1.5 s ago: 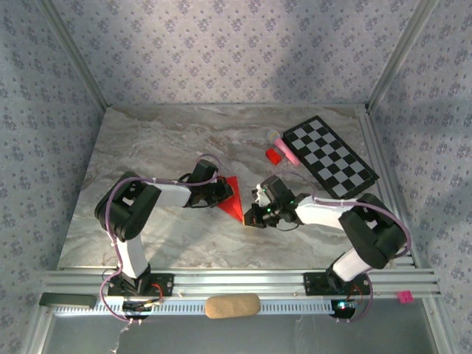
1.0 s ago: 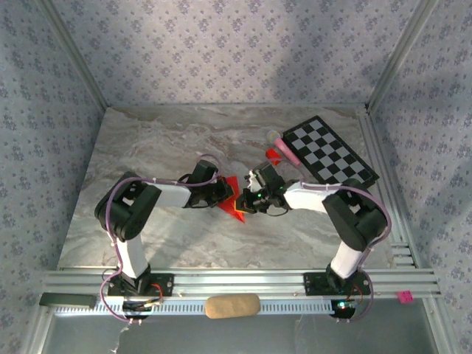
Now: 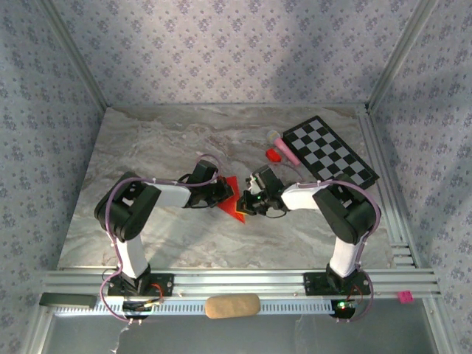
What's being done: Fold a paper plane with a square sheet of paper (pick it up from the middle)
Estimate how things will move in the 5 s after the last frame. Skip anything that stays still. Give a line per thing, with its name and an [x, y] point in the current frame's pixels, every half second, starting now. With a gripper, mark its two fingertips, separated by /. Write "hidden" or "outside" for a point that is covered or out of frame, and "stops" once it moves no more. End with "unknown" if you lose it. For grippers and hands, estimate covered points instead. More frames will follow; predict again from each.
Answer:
robot's left gripper: [232, 194]/[232, 194] [230, 196]/[230, 196] [235, 204]/[235, 204] [235, 203]/[236, 202] [235, 201]/[236, 201] [235, 201]/[235, 201] [235, 200]/[235, 200] [228, 195]/[229, 195] [220, 185]/[220, 185] [214, 182]/[215, 182] [223, 176]/[223, 176]

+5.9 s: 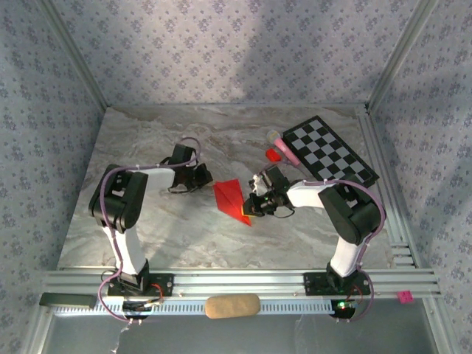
robot's left gripper: [211, 181]/[212, 180] [223, 178]/[224, 178] [230, 192]/[231, 191] stops
robot's right gripper: [243, 214]/[243, 214] [243, 214]/[244, 214] [244, 214]/[244, 214] [241, 207]/[241, 207] [233, 206]/[233, 206] [242, 218]/[243, 218] [252, 225]/[253, 225] [250, 218]/[258, 221] [250, 217]/[260, 222] [249, 215]/[257, 219] [247, 219]/[253, 223]

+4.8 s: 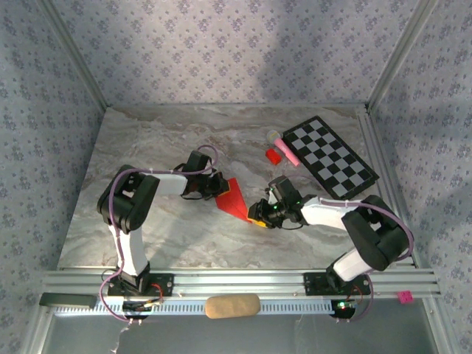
red folded paper: [230, 200] [230, 200] [230, 200] [229, 199] [243, 186] [255, 174] [258, 174] [249, 186] [237, 199] [232, 204] [232, 204]
robot's left gripper: [228, 190]/[229, 190] [228, 190]/[229, 190] [228, 190]/[229, 190] [228, 190]/[229, 189] [219, 175]/[226, 171] [195, 173]/[205, 168] [184, 174]/[195, 168] [178, 173]/[189, 167] [174, 178]/[185, 172] [176, 180]/[187, 173] [188, 182]/[195, 178]
robot's right gripper: [248, 217]/[255, 221] [246, 218]/[252, 221] [244, 212]/[248, 215] [246, 212]/[246, 212] [254, 204]/[255, 204] [267, 187]/[268, 187] [272, 187]/[272, 186] [263, 199]/[263, 199] [238, 221]/[241, 218] [229, 215]/[235, 211] [233, 208]/[234, 208]

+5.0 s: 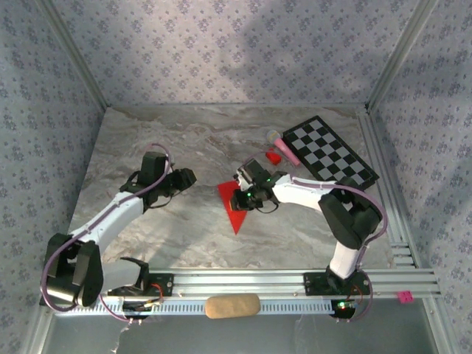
robot's left gripper: [188, 182]/[194, 178] [207, 187]/[210, 185] [224, 188]/[225, 187] [223, 195]/[223, 195] stops
robot's right gripper: [233, 207]/[234, 207] [231, 214]/[233, 215] [225, 213]/[227, 214] [237, 201]/[243, 204] [245, 200]/[252, 204] [243, 197]/[249, 201] [239, 199]/[245, 202] [240, 196]/[247, 199] [241, 196]/[248, 199] [239, 197]/[244, 199] [239, 200]/[242, 201]

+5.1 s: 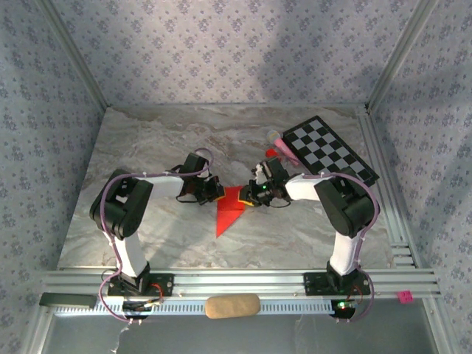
red folded paper: [231, 207] [232, 201] [237, 198] [238, 196] [239, 195] [239, 195] [240, 195] [242, 196] [246, 196] [249, 196] [252, 196]
robot's left gripper: [224, 196]/[224, 196] [220, 189]/[227, 186] [230, 205]/[239, 208] [226, 210]/[235, 217] [227, 209]/[231, 212] [228, 210]/[230, 212] [228, 212]/[229, 212] [231, 214]/[231, 215] [234, 214]/[235, 215] [241, 214]/[241, 214] [245, 214]/[245, 214]
robot's right gripper: [238, 199]/[241, 200] [241, 196]/[241, 196] [249, 191]/[249, 192] [249, 191]/[249, 191] [249, 190]/[249, 191] [249, 190]/[249, 190] [249, 189]/[249, 189] [255, 185]/[261, 191] [264, 188]/[270, 193] [260, 195]/[262, 196] [251, 198]/[252, 198]

